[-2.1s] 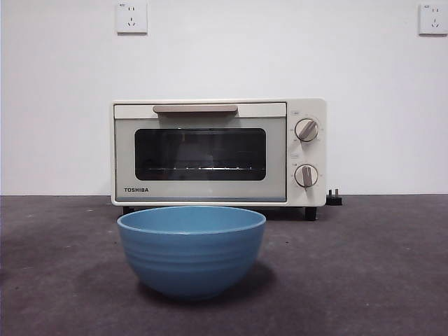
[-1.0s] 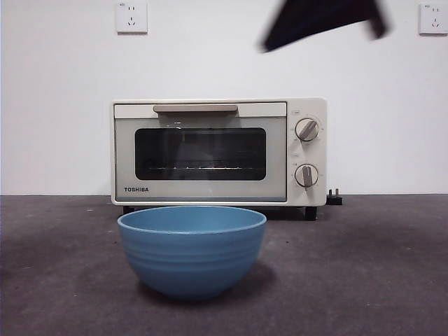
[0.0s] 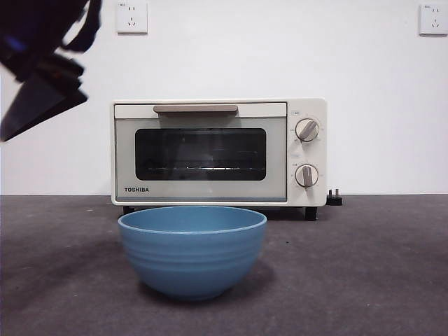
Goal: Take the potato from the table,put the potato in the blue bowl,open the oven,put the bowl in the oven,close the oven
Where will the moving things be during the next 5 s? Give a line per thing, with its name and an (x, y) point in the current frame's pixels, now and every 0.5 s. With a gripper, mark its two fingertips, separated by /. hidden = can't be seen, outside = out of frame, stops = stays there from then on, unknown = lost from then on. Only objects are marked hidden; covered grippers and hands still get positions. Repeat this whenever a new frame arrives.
brown potato: hidden hidden hidden (0, 165) (133, 86) (209, 151) (199, 204) (206, 238) stops
left gripper: outside outside outside outside outside outside outside outside outside (144, 71)/(147, 67) (184, 88)/(187, 85)
right gripper: (0, 119)/(2, 140) (0, 193)/(0, 204) (0, 253)/(0, 253) (0, 177)/(0, 185) (121, 88)/(170, 109) (198, 162)/(249, 163) (185, 222)/(240, 214) (161, 221)/(237, 218) (180, 83)/(255, 119) outside outside

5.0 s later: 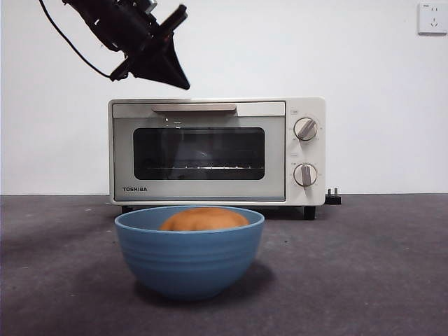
cream oven door with glass window: (200, 152) (200, 152) (198, 153) (195, 156) (191, 172) (188, 204) stops
left gripper: (186, 89)/(189, 86) (176, 104)/(180, 102) (172, 110)/(175, 108) (185, 122)/(188, 120) (173, 165)/(177, 164) (145, 219)/(150, 217) (120, 105)/(125, 103) outside outside outside outside
right gripper: outside outside outside outside outside outside outside outside (332, 14)/(359, 37) (252, 174)/(288, 191) (247, 176)/(310, 206)

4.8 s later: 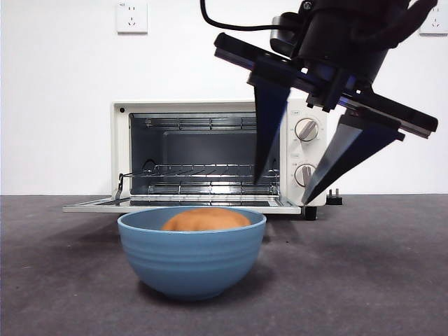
brown potato: (204, 240) (204, 240) (205, 239) hidden hidden (224, 138) (229, 139) (227, 144) hidden hidden hidden
blue bowl: (192, 251) (192, 251) (199, 245) (198, 155) (195, 115) (209, 137) (225, 143) (226, 149) (225, 153) (222, 152) (225, 153)
right gripper: (255, 183)/(304, 204) (238, 170)/(317, 209) (256, 237)/(304, 259) (250, 158)/(268, 171) (238, 122)/(239, 129) (241, 138)/(245, 145) (251, 143)/(255, 151) (249, 144)/(257, 152) (246, 144)/(256, 153) (243, 138)/(253, 147) (246, 138)/(258, 144)

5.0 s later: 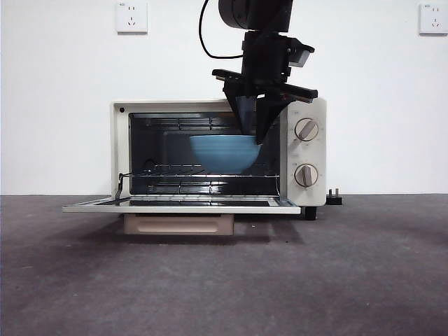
blue bowl: (225, 153) (225, 153) (225, 153) (225, 153) (225, 153) (225, 153) (225, 153) (226, 152) (228, 146) (228, 142) (230, 147)
cream oven door with glass window: (188, 206) (188, 206) (188, 206) (188, 206) (188, 206) (188, 206) (188, 206) (188, 202) (191, 181) (196, 158) (200, 152)
left gripper: outside outside outside (27, 6)/(31, 3) (32, 102)/(36, 98) (45, 194)/(49, 191) (60, 226)/(64, 223) (70, 222)/(73, 218) (85, 187)/(87, 184) (103, 137)/(105, 135) (113, 99)/(114, 96)
right gripper: (246, 139)/(258, 144) (254, 93)/(269, 98) outside outside outside outside outside outside outside outside outside

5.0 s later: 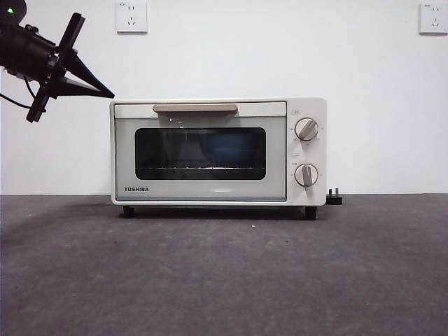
left gripper: (113, 97)/(114, 95) (114, 92)/(116, 90) (99, 29)/(101, 27) outside outside outside (21, 24)/(24, 21) outside outside outside outside

